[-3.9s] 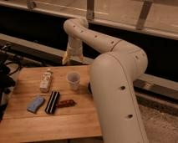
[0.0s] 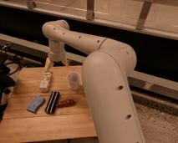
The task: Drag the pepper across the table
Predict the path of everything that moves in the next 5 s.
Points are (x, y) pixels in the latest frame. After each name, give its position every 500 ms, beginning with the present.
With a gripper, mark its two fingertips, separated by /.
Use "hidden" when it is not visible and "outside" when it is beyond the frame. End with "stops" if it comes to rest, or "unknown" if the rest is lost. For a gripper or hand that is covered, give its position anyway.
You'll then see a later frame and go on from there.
robot's right gripper: (48, 74)/(66, 68) (47, 79)/(64, 69) (61, 88)/(78, 79) (70, 97)/(87, 89) (66, 97)/(83, 89) (62, 99)/(79, 90) (57, 98)/(73, 88) (57, 98)/(72, 89) (57, 98)/(73, 89) (61, 103)/(76, 94) (60, 109)/(76, 100)

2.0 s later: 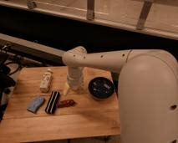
robot's right gripper: (66, 97)/(83, 89) (62, 99)/(79, 90) (57, 98)/(73, 88) (57, 98)/(72, 89) (57, 98)/(73, 89) (61, 103)/(76, 94) (60, 109)/(76, 100) (59, 105)/(73, 95) (59, 108)/(73, 98) (60, 109)/(72, 101) (65, 106)/(68, 104)

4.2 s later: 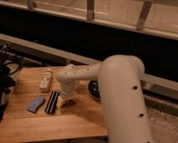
red pepper: (66, 103) (66, 103) (65, 103) (64, 103) (64, 103) (63, 103) (63, 103) (62, 103) (61, 102) stops
robot's right gripper: (59, 109)/(74, 99) (62, 107)/(71, 102) (66, 105)/(67, 104) (66, 105)/(67, 105) (66, 105)/(67, 105) (66, 106)/(67, 105) (66, 106)/(67, 105) (66, 106)/(67, 105) (65, 106)/(66, 105) (64, 106)/(65, 105) (63, 105)/(64, 104)

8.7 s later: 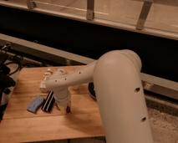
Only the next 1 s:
red pepper: (63, 108) (63, 112) (65, 118)
robot's right gripper: (66, 110)/(67, 109) (67, 114)/(68, 113) (69, 120)/(70, 119)

